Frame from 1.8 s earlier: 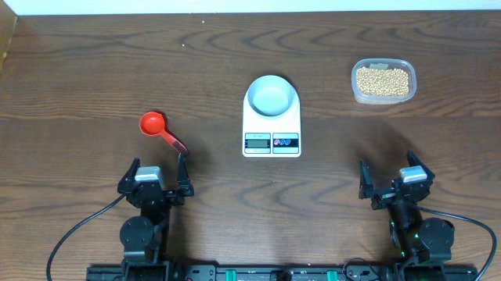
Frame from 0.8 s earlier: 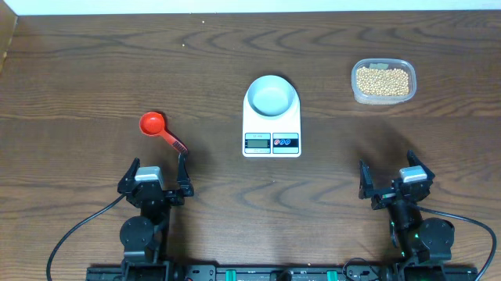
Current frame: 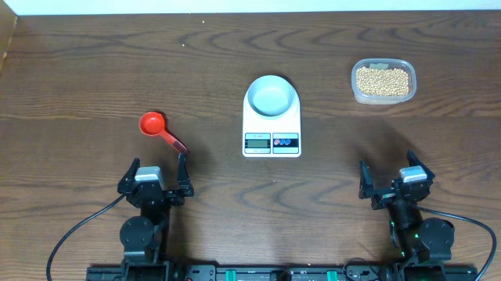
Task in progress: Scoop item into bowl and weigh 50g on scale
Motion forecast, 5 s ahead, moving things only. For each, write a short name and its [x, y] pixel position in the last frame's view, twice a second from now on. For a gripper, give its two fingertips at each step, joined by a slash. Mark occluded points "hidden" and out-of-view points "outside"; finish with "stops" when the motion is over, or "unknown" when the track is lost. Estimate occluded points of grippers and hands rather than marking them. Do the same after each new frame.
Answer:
robot's left gripper: [139, 159]/[181, 157] [139, 159]/[180, 157] [138, 148]/[180, 148] [146, 118]/[189, 122] [146, 107]/[189, 113] [143, 92]/[187, 99] [145, 89]/[188, 94] [124, 98]/[163, 97] [119, 104]/[156, 103] [126, 112]/[148, 112] [136, 122]/[150, 122]
robot's right gripper: [361, 161]/[405, 153] [362, 161]/[406, 152] [367, 159]/[411, 153] [375, 156]/[422, 150] [379, 133]/[427, 126] [368, 116]/[413, 107] [357, 107]/[397, 100] [355, 108]/[395, 100] stops

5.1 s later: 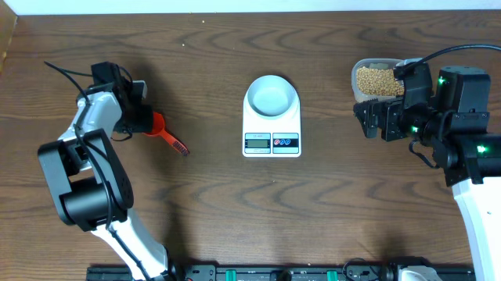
red measuring scoop: [160, 130] [161, 128] [162, 127] [153, 101] [169, 82] [204, 83] [242, 88] [260, 94] [264, 95] [264, 95] [293, 86]
robot's left gripper: [138, 124]/[150, 124] [142, 124]/[147, 124] [144, 123]/[145, 123] [128, 97]/[129, 96] [148, 88]/[149, 87] [197, 87]/[198, 86] [227, 93]/[228, 92] [243, 98]/[244, 97] [246, 99]/[247, 98] [246, 99]/[247, 98] [239, 103]/[254, 94]
robot's right gripper: [355, 108]/[393, 101] [355, 109]/[393, 102] [355, 110]/[393, 103] [356, 109]/[392, 103] [346, 87]/[376, 82] [302, 84]/[324, 77] [289, 88]/[305, 84] [283, 92]/[295, 92] [278, 96]/[286, 96] [282, 96]/[282, 96] [294, 92]/[294, 92]

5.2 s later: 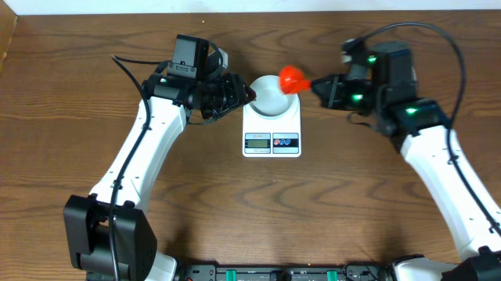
red measuring scoop: [302, 83] [358, 68] [367, 72] [373, 76] stops
robot's left gripper: [239, 102]/[255, 94] [273, 124]/[292, 125] [290, 140]/[308, 145] [281, 141]/[303, 147] [282, 140]/[304, 146] [282, 139]/[302, 145] [281, 138]/[301, 144] [281, 139]/[300, 145] [280, 141]/[299, 147] [280, 140]/[300, 146] [283, 132]/[304, 137]
robot's right gripper: [312, 85]/[312, 85] [378, 72]/[378, 72] [380, 78]/[380, 78] [382, 81]/[382, 81] stops

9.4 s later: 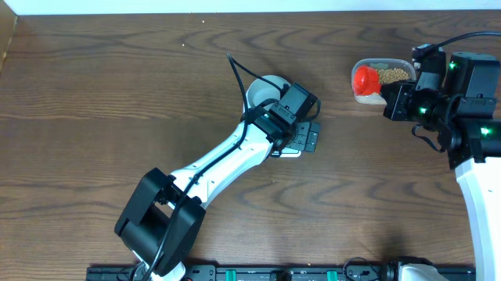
robot's left gripper: [277, 127]/[312, 136] [277, 127]/[312, 136] [277, 127]/[312, 136] [277, 127]/[312, 136] [277, 127]/[312, 136] [277, 127]/[312, 136] [281, 126]/[316, 136] [288, 134]/[323, 144] [282, 137]/[316, 148] stops

